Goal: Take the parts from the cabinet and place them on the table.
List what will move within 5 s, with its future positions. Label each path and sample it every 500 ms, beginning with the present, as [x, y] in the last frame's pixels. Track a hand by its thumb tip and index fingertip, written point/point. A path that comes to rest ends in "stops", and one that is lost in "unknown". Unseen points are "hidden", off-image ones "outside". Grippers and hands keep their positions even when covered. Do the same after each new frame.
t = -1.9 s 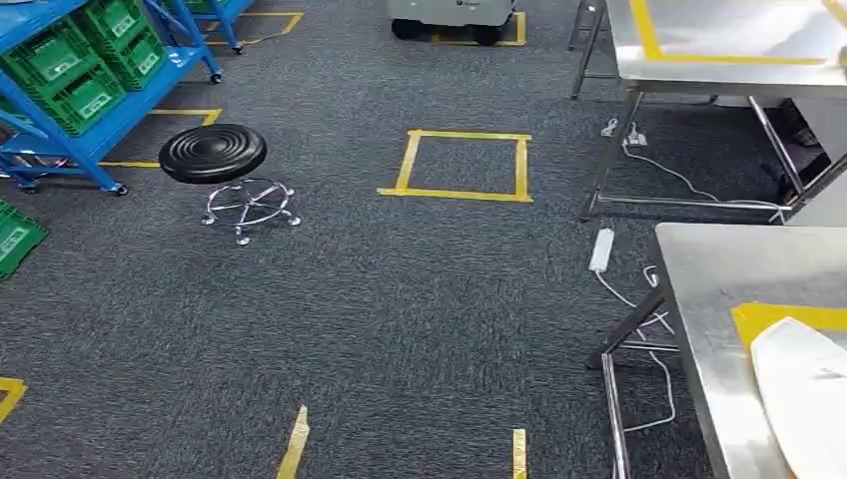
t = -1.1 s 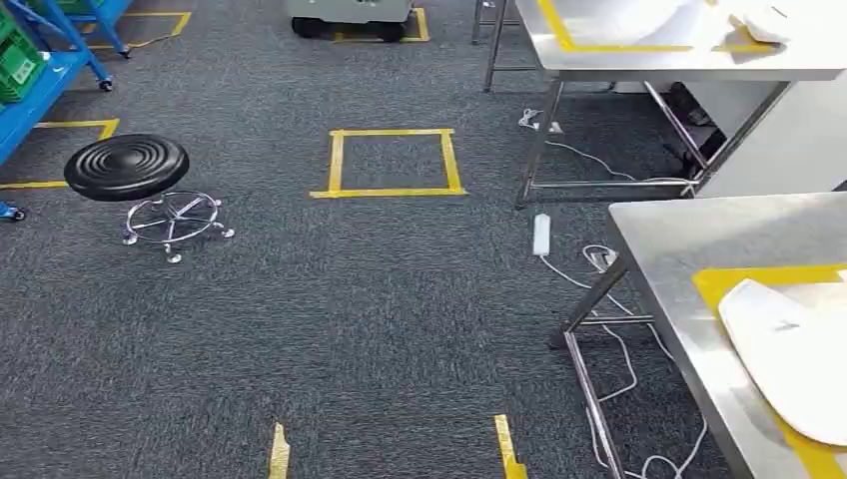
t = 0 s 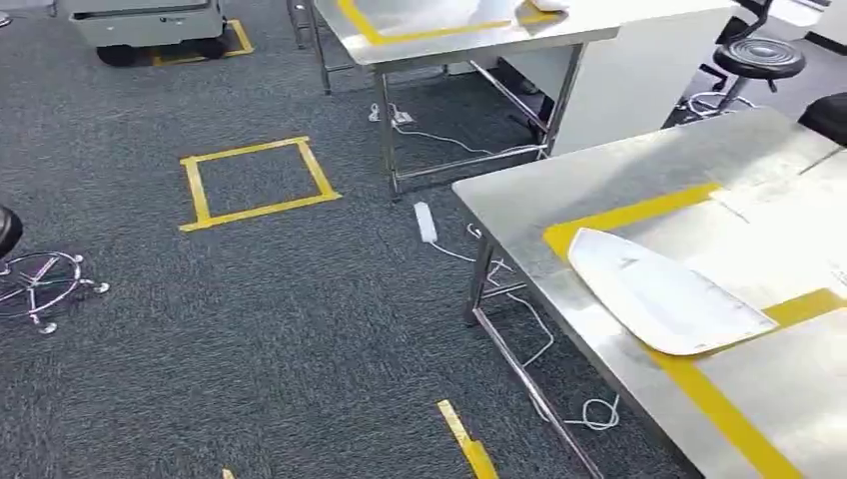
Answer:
seated person's hand: outside outside outside [602, 29]/[586, 33] [515, 29]/[502, 34] [394, 32]/[388, 36] [320, 29]/[314, 33] [308, 34]/[302, 38] [313, 34]/[307, 38] [317, 31]/[310, 35] [299, 35]/[293, 39]

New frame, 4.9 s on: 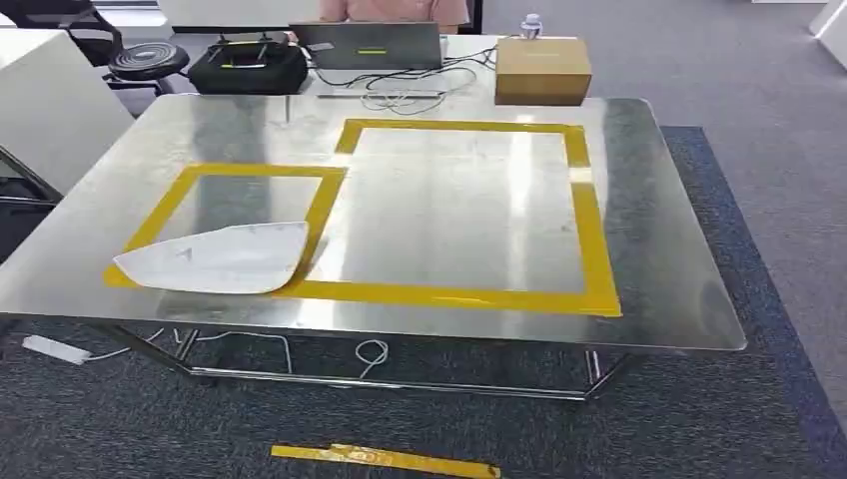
seated person's hand: [296, 38]/[290, 42] [311, 20]/[304, 24] outside outside outside outside outside outside outside outside outside

